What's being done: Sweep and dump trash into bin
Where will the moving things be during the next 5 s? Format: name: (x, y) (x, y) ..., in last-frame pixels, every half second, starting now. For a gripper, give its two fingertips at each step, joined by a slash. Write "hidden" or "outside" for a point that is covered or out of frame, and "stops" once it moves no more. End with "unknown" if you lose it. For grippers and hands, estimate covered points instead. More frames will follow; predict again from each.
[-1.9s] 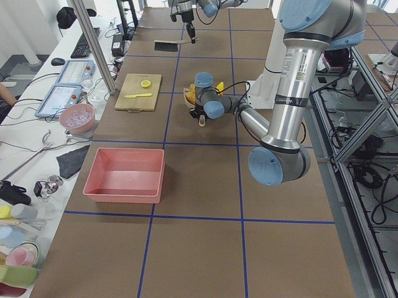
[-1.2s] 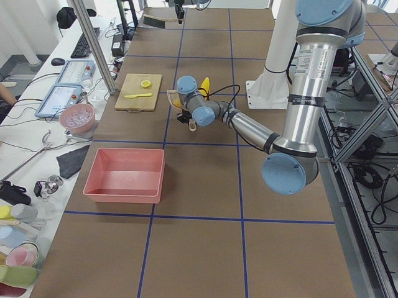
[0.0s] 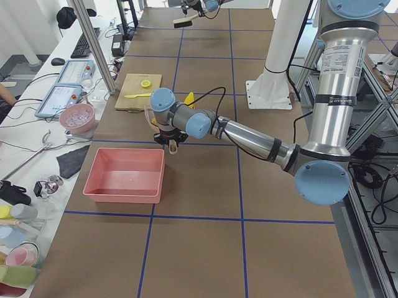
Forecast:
beige dustpan: (169, 122) (159, 132) (150, 143) (144, 151) (139, 158) (136, 165) (133, 173) (132, 181) (130, 183) (129, 186) (124, 188)
hand brush with black bristles: (185, 22) (190, 21) (194, 20) (196, 21) (198, 22) (198, 25) (198, 27) stops
yellow corn cob: (188, 104) (180, 113) (171, 122) (164, 128) (159, 134) (154, 145) (149, 159) (145, 171) (143, 173) (140, 176) (137, 177)
yellow toy ginger root: (157, 120) hidden hidden hidden hidden hidden hidden (129, 177) (126, 180) (123, 182) (121, 181)
robot's left gripper: (170, 146)/(177, 145) (161, 160)/(169, 159) (148, 174)/(156, 173) (138, 182)/(146, 181) (137, 190)/(144, 189) (133, 198)/(141, 197) (127, 202)/(135, 201) (120, 209)/(129, 209) (117, 214)/(126, 213) (110, 216)/(119, 215) (102, 218)/(111, 217)
robot's right gripper: (204, 16)/(203, 13) (208, 17)/(208, 14) (215, 16)/(214, 13) (217, 18)/(216, 15) (216, 20)/(215, 18) (215, 24)/(215, 21) (215, 26)/(215, 23) (214, 28)/(214, 24) (213, 30)/(212, 22) (211, 28)/(209, 19) (200, 20)/(199, 11)

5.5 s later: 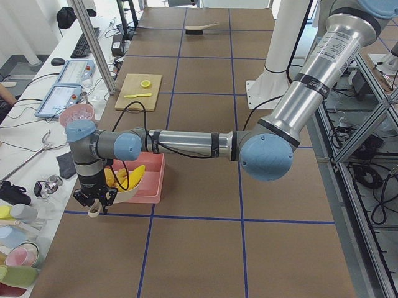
beige dustpan: (119, 189) (115, 188) (109, 188) (103, 188) (98, 188) (92, 183) (81, 168) (70, 149) (63, 131) (98, 108) (131, 89)
yellow corn cob: (134, 178) (139, 172) (143, 172) (147, 176) (151, 179) stops
brown toy potato: (108, 177) (125, 166) stops
yellow toy ginger root: (120, 178) (135, 169) stops
robot's left gripper: (97, 213)/(106, 213) (93, 208)/(101, 208) (87, 204)/(96, 205) (81, 205)/(90, 206) (68, 207)/(78, 208) (62, 201)/(73, 202) (57, 193)/(69, 193) (65, 180)/(77, 178) (90, 155)/(99, 151) (120, 121)/(128, 117) (149, 107)/(156, 104)
robot's right gripper: (194, 7)/outside outside outside (203, 1)/outside stops

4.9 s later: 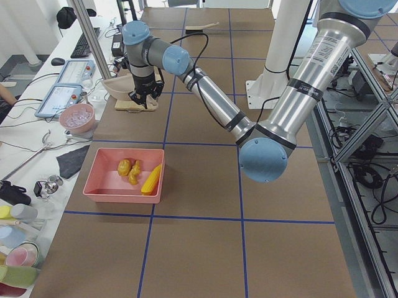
beige dustpan: (126, 89) (151, 92) (176, 95) (200, 97) (200, 104) (200, 110) stops
robot's left gripper: (145, 108)/(152, 105) (168, 104)/(174, 102) (186, 105)/(192, 104) (198, 113)/(203, 112) (199, 124)/(204, 123) (197, 127)/(202, 126) (195, 125)/(205, 124) (192, 121)/(207, 120) (177, 120)/(194, 117) (154, 128)/(171, 120) (136, 166)/(148, 149)

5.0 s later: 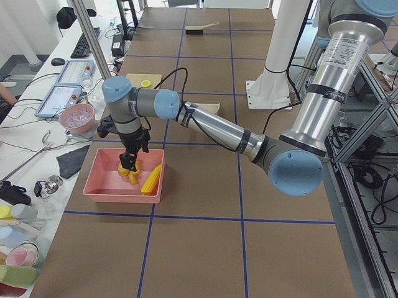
robot's left gripper: (135, 170)/(146, 153) (151, 220)/(158, 198) (171, 235)/(177, 211) (173, 234)/(178, 210) (174, 235)/(179, 212) (175, 236)/(180, 213) (176, 237)/(181, 213) (178, 240)/(182, 216) (179, 241)/(182, 217) (174, 231)/(176, 208) (173, 227)/(175, 204)

